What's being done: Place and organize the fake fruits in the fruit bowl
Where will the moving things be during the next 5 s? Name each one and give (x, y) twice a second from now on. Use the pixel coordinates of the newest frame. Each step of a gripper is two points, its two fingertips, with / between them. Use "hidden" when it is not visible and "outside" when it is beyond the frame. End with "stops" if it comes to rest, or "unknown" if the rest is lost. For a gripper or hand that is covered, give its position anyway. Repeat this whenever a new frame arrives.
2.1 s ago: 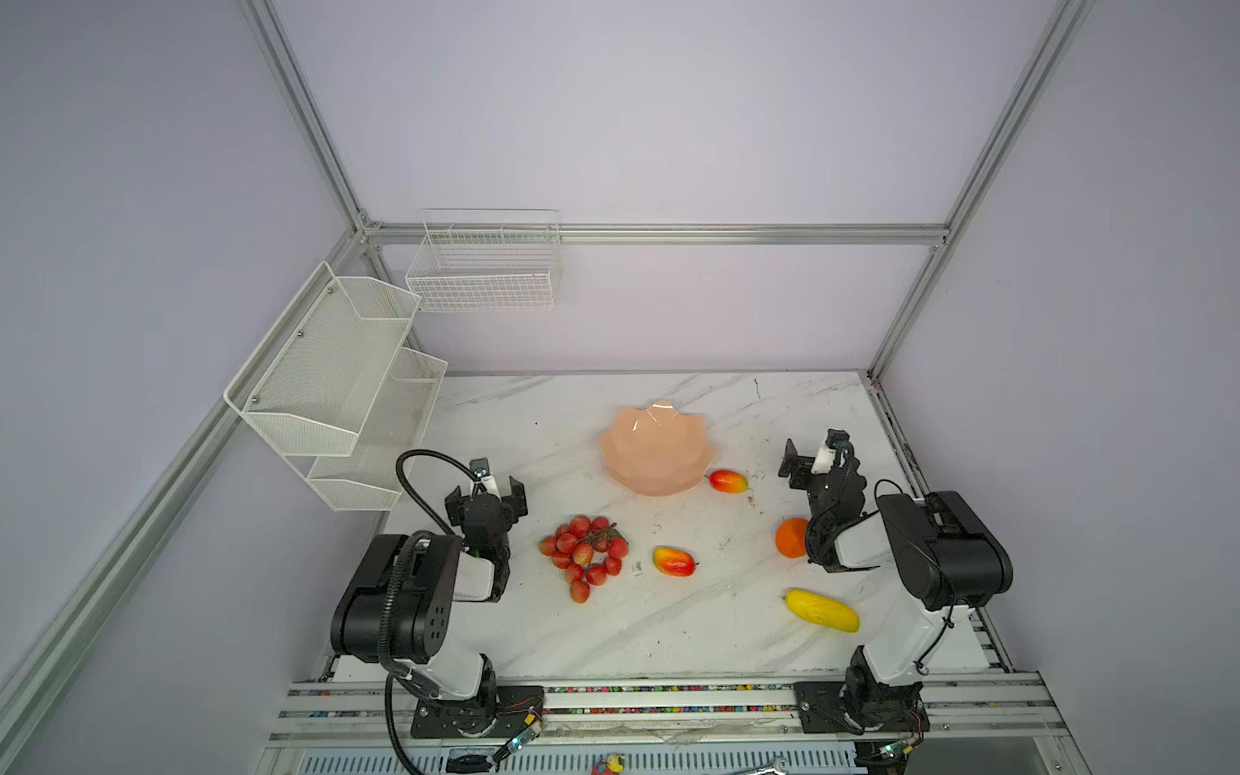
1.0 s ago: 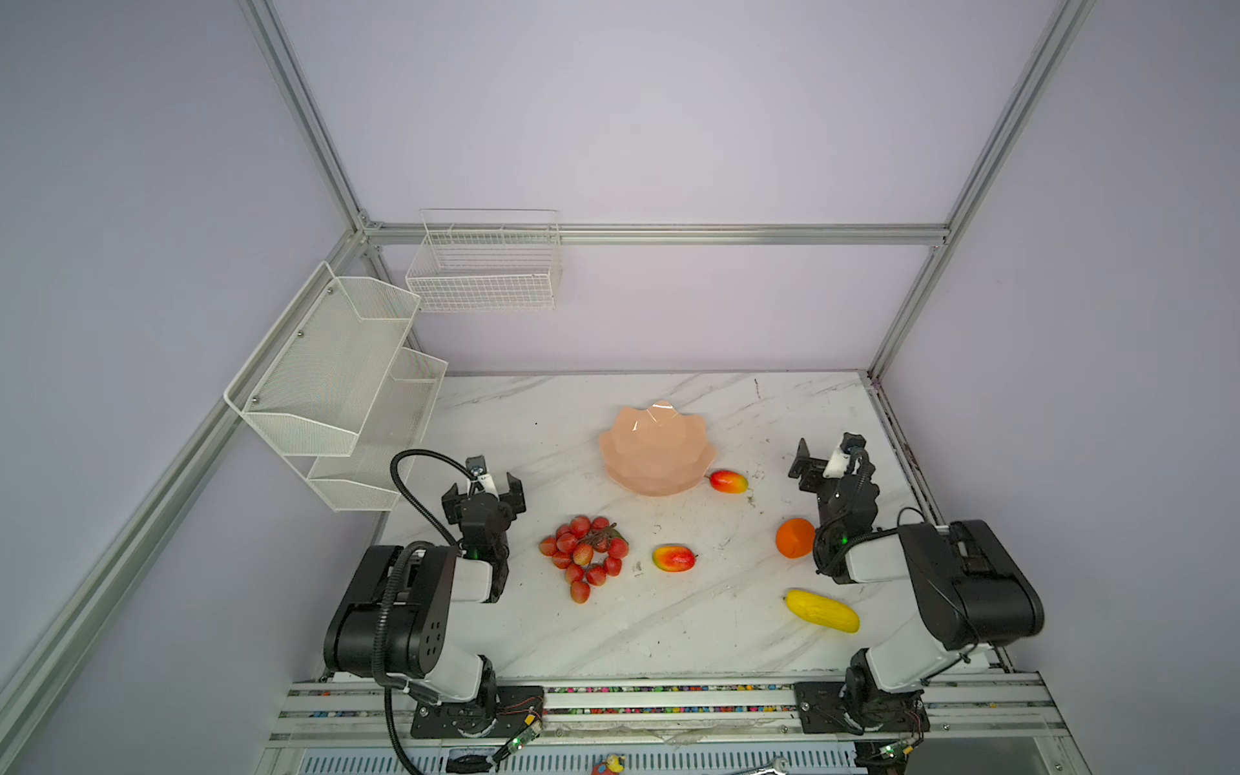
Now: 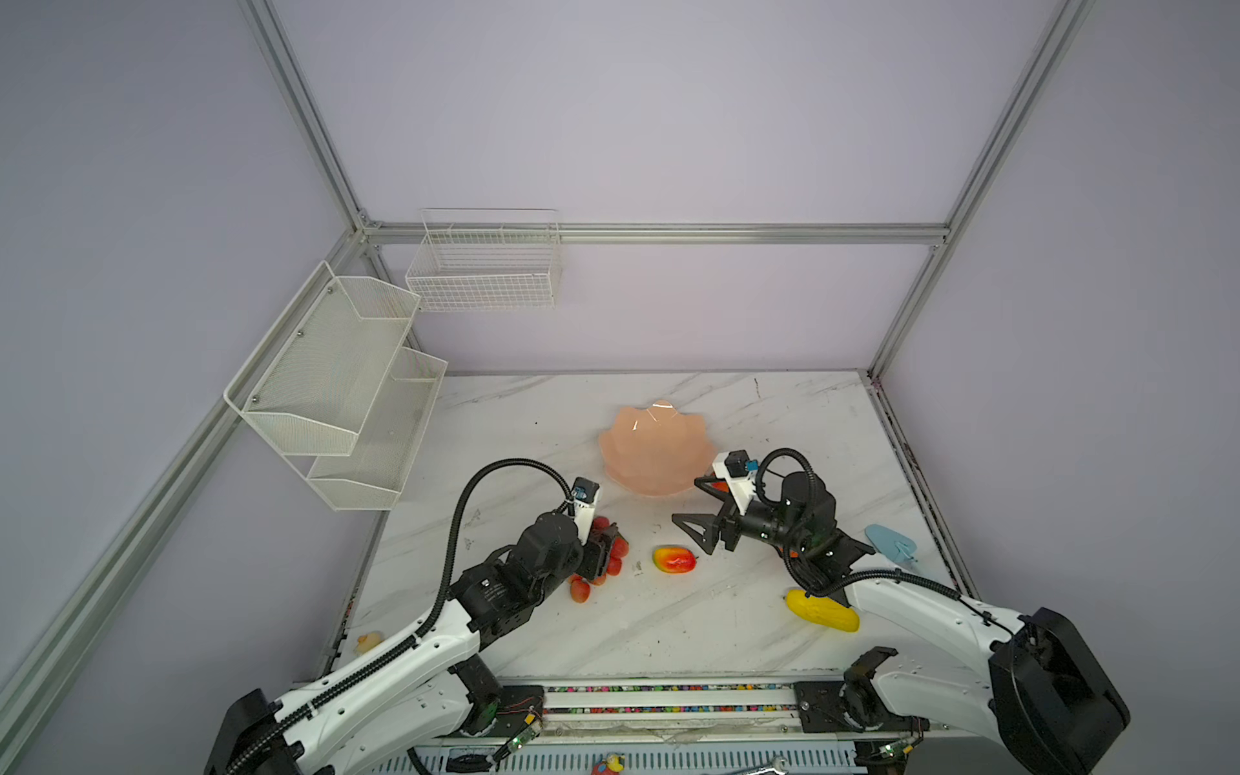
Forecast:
red grape bunch: (583, 554) (583, 554) (580, 546) (574, 527) (587, 504) (582, 509) (581, 509) (580, 508) (583, 495) (622, 446) (647, 444)
robot's left gripper: (584, 515)/(616, 530) (595, 517)/(622, 534) (598, 523)/(611, 530) (580, 508)/(582, 508) (610, 436)/(625, 442) (584, 490)/(615, 503) (582, 491)/(606, 499) (590, 493)/(594, 494) (572, 478)/(575, 479) (630, 407)/(633, 408) (671, 420)/(673, 422)
robot's right gripper: (674, 518)/(695, 483) (665, 530)/(683, 494) (665, 531)/(683, 494) (668, 521)/(689, 484) (682, 494)/(713, 465) (683, 494)/(713, 466) (681, 496)/(712, 468) (681, 497)/(712, 470) (684, 493)/(716, 468) (711, 476)/(744, 461) (716, 473)/(749, 460)

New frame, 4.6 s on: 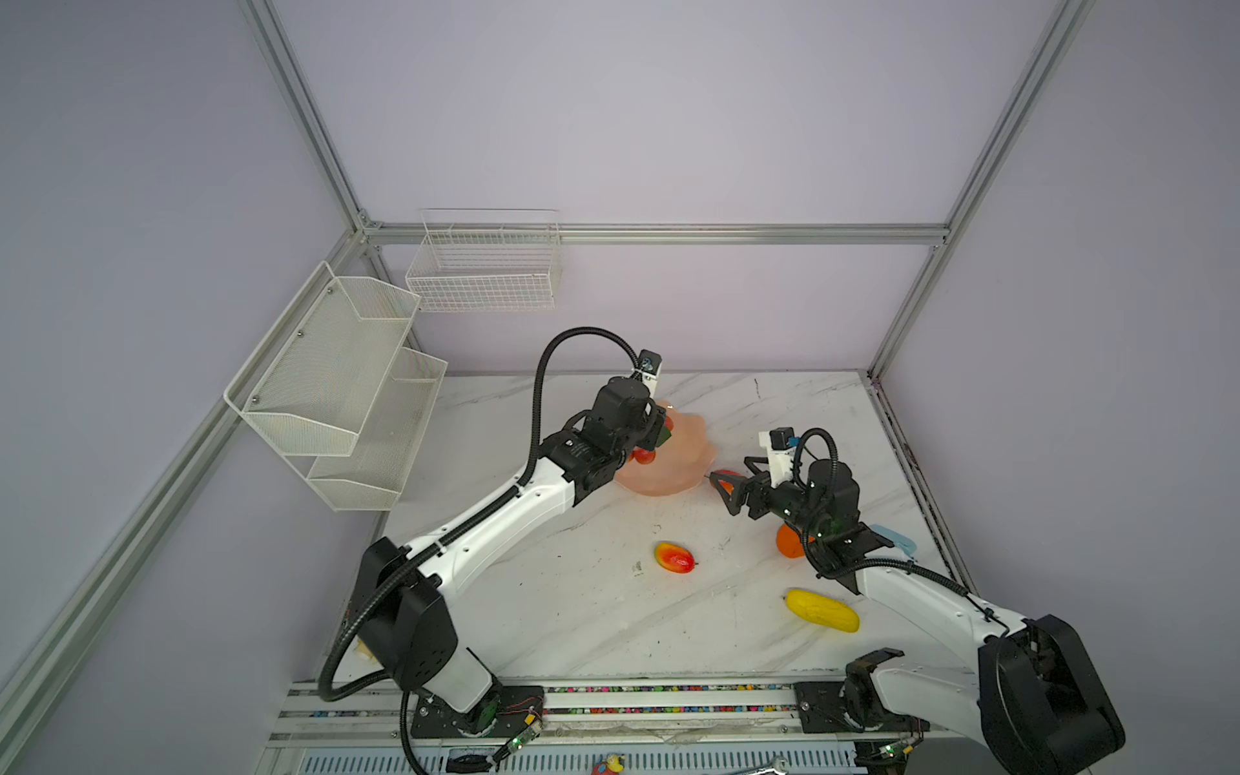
red grape bunch: (635, 434) (649, 446) (656, 453) stops
orange: (794, 539) (794, 539) (794, 539) (794, 539) (793, 539) (789, 538) (746, 472) (706, 429) (696, 430) stops
robot's left gripper: (644, 399)/(647, 401) (671, 426)/(674, 428) (667, 403)/(697, 422) (632, 471)/(674, 505) (620, 522)/(659, 557) (615, 522)/(655, 557) (571, 508)/(621, 531) (551, 505)/(604, 522) (551, 506)/(604, 523) (558, 509)/(610, 528) (604, 523)/(646, 555)
robot's right gripper: (712, 475)/(745, 461) (716, 473)/(749, 460) (733, 465)/(770, 462) (775, 498)/(820, 517) (780, 512)/(828, 530) (776, 528)/(811, 539) (738, 478)/(766, 482) (686, 426)/(711, 428) (683, 427)/(708, 428) (682, 432)/(712, 433) (698, 403)/(740, 406)

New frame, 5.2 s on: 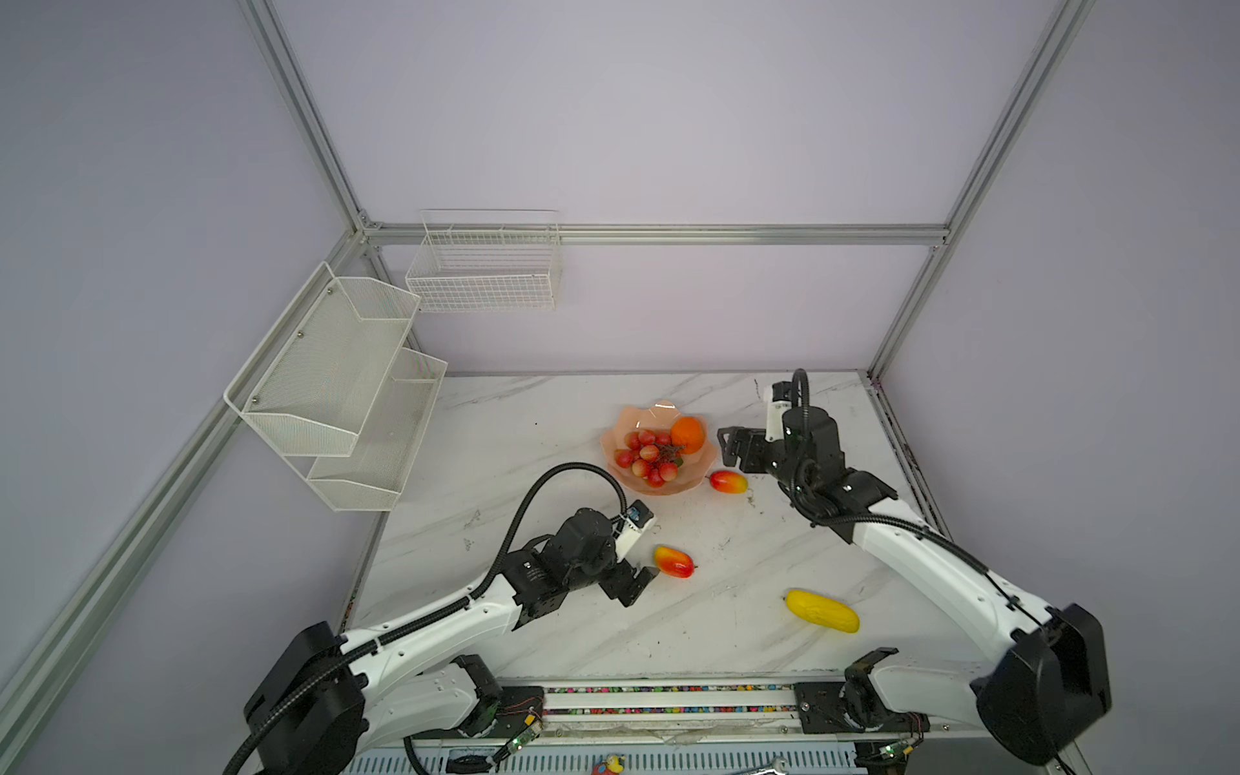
red-yellow mango: (674, 560) (674, 562) (674, 562) (677, 563) (679, 519) (680, 463) (691, 457) stops
robot's left gripper: (624, 532)/(657, 572) (655, 536)/(672, 587) (673, 543)/(681, 588) (680, 557)/(683, 580) (680, 531)/(685, 553) (673, 454)/(688, 470) (689, 451)/(704, 463) (690, 455)/(705, 467) (689, 436)/(714, 456) (643, 468)/(682, 504) (611, 517)/(650, 554)
robot's right gripper: (718, 432)/(760, 434) (730, 533)/(765, 539) (729, 551)/(759, 556) (727, 555)/(757, 560) (723, 531)/(755, 536) (711, 507)/(743, 512) (712, 502)/(744, 506) (713, 501)/(746, 505) (713, 496)/(748, 502) (727, 477)/(771, 483) (713, 482)/(754, 474)

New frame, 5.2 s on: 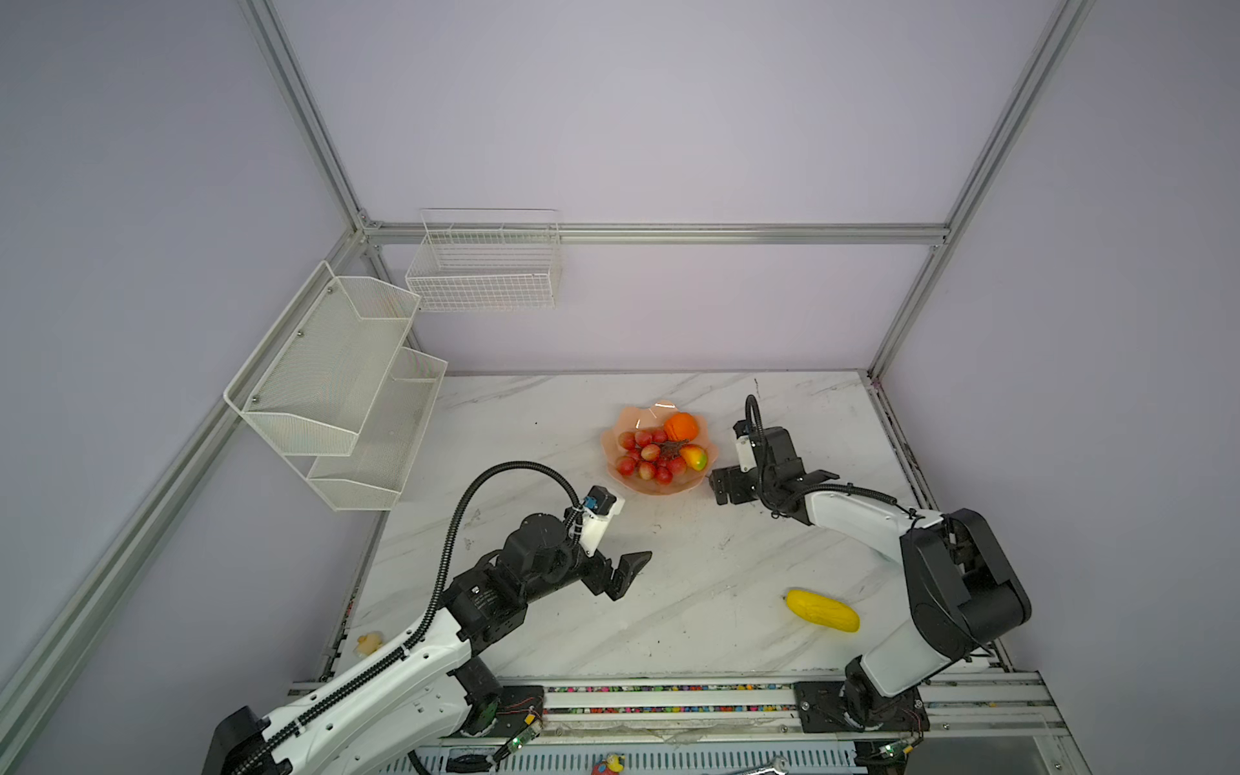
red-yellow mango: hidden (723, 480) (723, 480) (722, 479) (719, 490) (701, 478) (675, 460) (665, 466) (661, 473) stops
robot's left gripper: (611, 519)/(649, 555) (611, 520)/(649, 556) (611, 520)/(649, 556) (610, 520)/(649, 555) (605, 515)/(645, 550) (589, 511)/(633, 542) (575, 508)/(622, 536) (574, 508)/(621, 535) (574, 508)/(621, 535) (645, 525)/(679, 568) (777, 571)/(790, 627)
robot's right gripper: (710, 481)/(750, 472) (708, 487)/(745, 477) (708, 487)/(741, 478) (712, 488)/(734, 481) (710, 503)/(730, 496) (724, 496)/(745, 490) (667, 475)/(685, 467) (658, 480)/(675, 471) (653, 472)/(688, 456) (723, 453)/(769, 457) (797, 429)/(841, 447)

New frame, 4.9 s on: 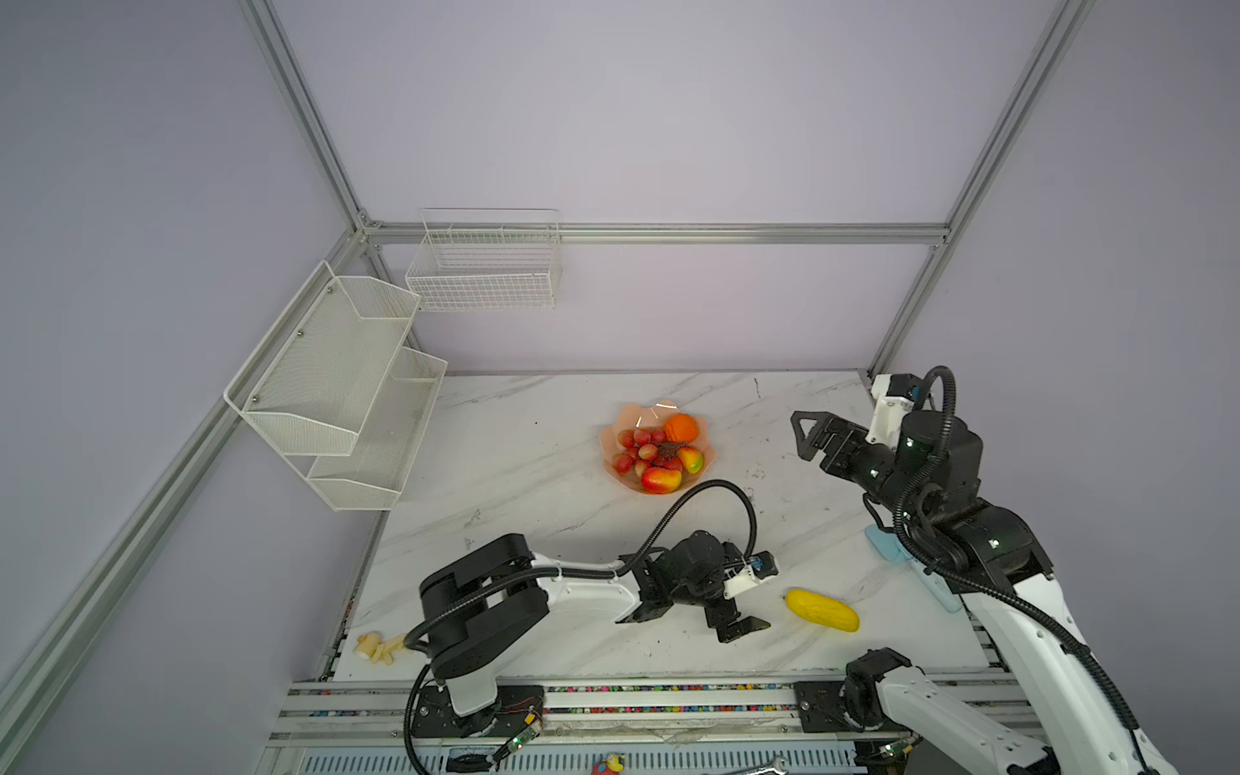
long yellow fruit: (821, 610) (821, 610) (823, 614) (802, 592) (683, 459) (615, 437) (623, 423) (626, 422) (638, 421) stops
robot's left gripper: (753, 570)/(768, 626) (814, 578)/(821, 634) (817, 595)/(821, 631) (794, 589)/(797, 608) (674, 463)/(686, 474) (601, 438)/(614, 443) (617, 425)/(630, 430) (613, 424)/(635, 434) (587, 398)/(631, 413) (454, 497)/(510, 487) (454, 504)/(502, 492)
robot's right gripper: (794, 415)/(839, 434) (796, 454)/(841, 471) (793, 459)/(838, 475) (786, 462)/(832, 477) (730, 480)/(765, 483) (688, 483)/(720, 483) (688, 488)/(721, 488) (688, 488)/(722, 487) (740, 449)/(776, 461) (804, 460)/(849, 475) (790, 463)/(838, 467)

